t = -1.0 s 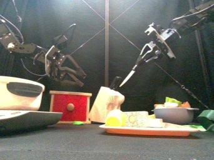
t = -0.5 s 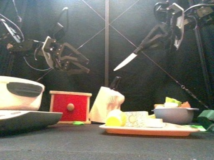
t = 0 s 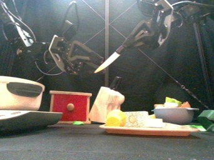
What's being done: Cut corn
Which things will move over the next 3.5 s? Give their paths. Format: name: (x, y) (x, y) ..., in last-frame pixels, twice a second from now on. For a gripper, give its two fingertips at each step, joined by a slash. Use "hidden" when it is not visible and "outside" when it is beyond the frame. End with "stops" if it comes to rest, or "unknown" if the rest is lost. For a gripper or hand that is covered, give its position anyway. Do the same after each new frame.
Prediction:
knife with black handle: (116, 55) (116, 59) (116, 79) (119, 94) (123, 103) (126, 112) (129, 113) (130, 115)
yellow corn cob: (116, 119) (116, 119) (116, 119) (116, 119) (117, 119) (120, 119) (122, 119) (122, 119)
patterned rectangular block: (136, 119) (136, 119) (136, 119) (136, 119) (136, 119) (138, 120) (139, 121) (140, 123)
left gripper: (103, 60)/(102, 71) (103, 71)/(102, 73) (98, 80)/(97, 83) (99, 98)/(98, 101) (102, 110)/(100, 112) (105, 117)/(103, 120) (108, 118)/(105, 120) (109, 119)/(107, 121)
right gripper: (123, 45)/(126, 48) (124, 52)/(127, 54) (130, 80)/(133, 83) (136, 93)/(139, 96) (140, 101)/(144, 104) (143, 111)/(147, 112) (146, 114)/(150, 115) (147, 118)/(151, 119)

